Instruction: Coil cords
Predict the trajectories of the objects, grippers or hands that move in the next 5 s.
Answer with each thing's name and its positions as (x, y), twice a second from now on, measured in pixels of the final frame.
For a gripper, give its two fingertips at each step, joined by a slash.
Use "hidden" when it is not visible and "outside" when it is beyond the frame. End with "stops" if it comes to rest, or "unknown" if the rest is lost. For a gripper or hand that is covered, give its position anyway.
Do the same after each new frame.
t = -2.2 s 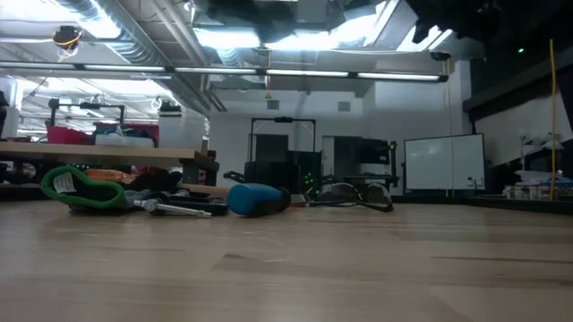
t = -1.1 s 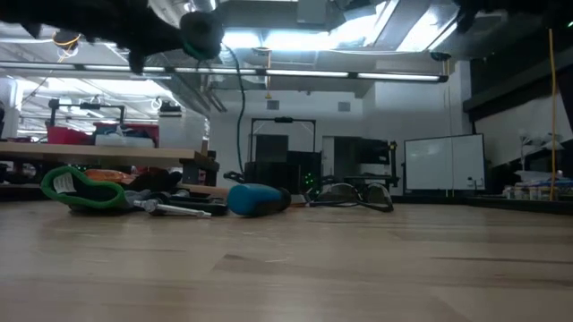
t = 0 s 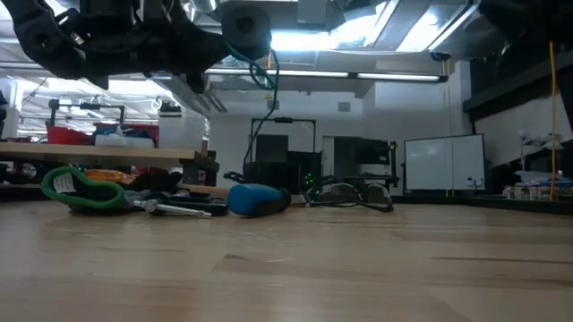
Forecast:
black spool: (246, 32) (279, 20) (325, 30) (362, 40) (391, 45) (392, 46) (393, 48) (394, 50) stops
green cord: (267, 98) (296, 97) (329, 102) (364, 109) (388, 115) (390, 117) (391, 119) stops
robot's left gripper: (241, 46)/(241, 46) (270, 32)/(270, 32) (316, 43)/(316, 43) (351, 53)/(351, 53) (378, 56)/(378, 56) (381, 52)/(381, 52) (381, 56)/(381, 56) (380, 61)/(380, 61) stops
robot's right gripper: (481, 2)/(478, 7) (472, 25)/(469, 30) (458, 49)/(456, 54) (457, 51)/(450, 63) (456, 56)/(448, 67) (450, 64)/(443, 75) (438, 63)/(431, 74) (420, 66)/(413, 76) (416, 61)/(408, 72) (419, 58)/(410, 69) (419, 58)/(410, 69)

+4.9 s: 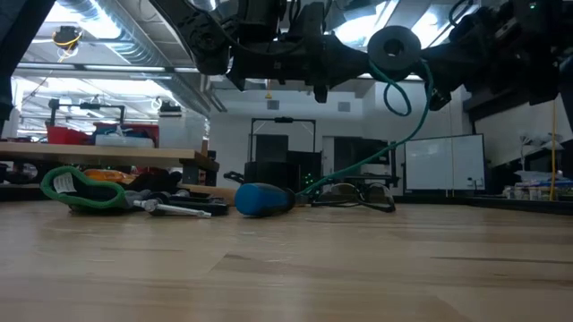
black spool: (394, 53) (394, 52) (393, 53) (395, 53) (396, 50) (396, 48) (390, 34) (382, 16) (376, 3) stops
green cord: (392, 123) (393, 123) (393, 124) (393, 124) (394, 123) (393, 121) (392, 112) (392, 101) (391, 92) stops
robot's left gripper: (380, 64)/(380, 64) (380, 63)/(380, 63) (380, 62)/(380, 62) (380, 62)/(380, 62) (380, 61)/(380, 61) (374, 47)/(376, 39) (366, 26)/(367, 17) (362, 42)/(367, 43) (379, 43)/(387, 44) (399, 57)/(409, 58) (400, 51)/(410, 51)
robot's right gripper: (420, 57)/(411, 68) (418, 59)/(409, 70) (412, 59)/(404, 70) (398, 66)/(390, 76) (394, 71)/(393, 72) (394, 69)/(393, 69) (381, 55)/(381, 55) (373, 25)/(373, 25) (372, 18)/(372, 18) stops

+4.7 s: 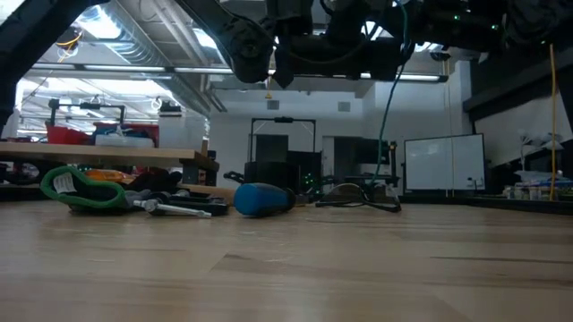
black spool: (377, 3) (377, 2) (377, 2) (378, 1) (374, 0) hidden hidden hidden (452, 2) (453, 24) (444, 58)
green cord: (392, 92) (392, 92) (392, 92) (393, 92) (388, 91) (387, 95) (385, 105) (380, 117) (364, 111) (343, 103) (342, 102)
robot's left gripper: (398, 57)/(408, 58) (402, 49)/(412, 49) (403, 49)/(412, 49) (406, 47)/(415, 47) (407, 50)/(414, 49) (411, 69)/(411, 68) (403, 106)/(403, 106) (392, 133)/(392, 133) (351, 141)/(351, 141) (323, 122)/(323, 122) (312, 111)/(312, 111)
robot's right gripper: (372, 17)/(372, 17) (372, 16)/(372, 17) (372, 16)/(372, 17) (372, 15)/(372, 15) (365, 10)/(365, 10) (366, 12)/(366, 12) (390, 12)/(390, 12) outside outside (452, 40)/(452, 40) (453, 70)/(453, 70)

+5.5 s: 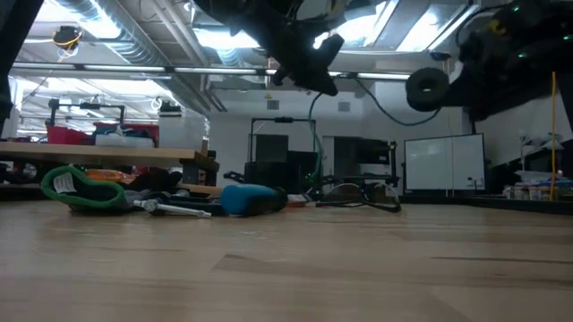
black spool: (427, 89) (414, 97) (401, 104) (389, 112) (369, 116) (355, 111) (345, 98) (339, 82) (344, 65) (353, 64) (363, 75)
green cord: (355, 102) (355, 100) (356, 97) (357, 95) (355, 88) (352, 89) (349, 94) (342, 102) (328, 113) (314, 120) (308, 124)
robot's left gripper: (335, 93)/(335, 93) (351, 76)/(351, 76) (350, 66)/(350, 66) (348, 67)/(348, 67) (358, 51)/(358, 51) (364, 49)/(364, 49) (367, 53)/(367, 53) (371, 78)/(371, 78) (356, 100)/(356, 100) (335, 115)/(335, 115) (328, 121)/(328, 121)
robot's right gripper: (433, 104)/(433, 104) (410, 125)/(410, 125) (407, 139)/(407, 139) (395, 125)/(395, 125) (385, 140)/(385, 140) (354, 126)/(354, 126) (345, 107)/(345, 107) (340, 92)/(340, 92) (341, 76)/(341, 76) (364, 72)/(364, 72) (390, 109)/(390, 109)

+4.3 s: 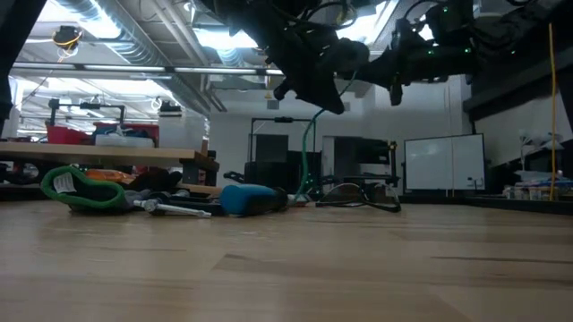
black spool: (348, 59) (359, 70) (370, 82) (378, 87) (384, 84) (391, 74) (399, 59) (397, 86) (389, 117) (370, 121) (345, 117)
green cord: (316, 119) (310, 123) (304, 127) (299, 130) (294, 132) (297, 130) (305, 125) (325, 123) (345, 121) (347, 122) (343, 123)
robot's left gripper: (340, 112)/(340, 112) (331, 118)/(331, 118) (321, 129)/(321, 129) (323, 128)/(323, 128) (304, 140)/(304, 140) (298, 143)/(298, 143) (315, 134)/(315, 134) (319, 131)/(319, 131) (353, 99)/(353, 99) (353, 96)/(353, 96) (353, 94)/(353, 94)
robot's right gripper: (355, 74)/(355, 74) (377, 89)/(377, 89) (391, 116)/(391, 116) (376, 88)/(376, 88) (390, 95)/(390, 95) (395, 97)/(395, 97) (406, 68)/(406, 69) (405, 108)/(405, 108) (399, 127)/(399, 127) (380, 131)/(380, 131) (356, 129)/(356, 130)

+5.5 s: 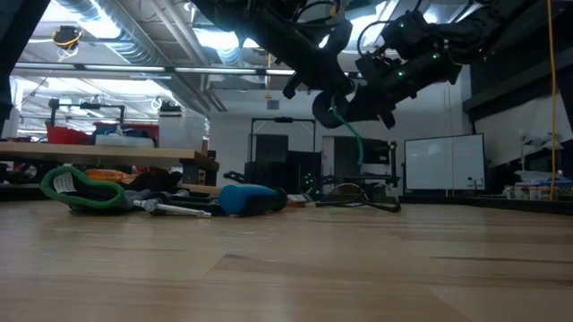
black spool: (330, 108) (330, 102) (333, 89) (349, 91) (365, 93) (377, 98) (374, 121) (364, 119) (353, 111) (342, 102) (337, 93)
green cord: (342, 121) (340, 121) (338, 116) (332, 121) (327, 126) (324, 130) (330, 131) (338, 128) (337, 116) (335, 103) (335, 93)
robot's left gripper: (355, 91)/(355, 91) (355, 93)/(356, 92) (350, 107)/(350, 107) (346, 110)/(346, 110) (330, 124)/(330, 123) (326, 126)/(326, 126) (332, 121)/(332, 121) (339, 114)/(339, 114) (351, 100)/(351, 100) (359, 90)/(359, 90) (361, 88)/(363, 87)
robot's right gripper: (341, 120)/(341, 120) (337, 111)/(337, 111) (336, 102)/(336, 102) (345, 85)/(345, 85) (366, 86)/(366, 86) (390, 113)/(390, 113) (386, 132)/(386, 132) (377, 127)/(377, 127) (361, 131)/(361, 131) (346, 113)/(346, 113) (347, 103)/(347, 104)

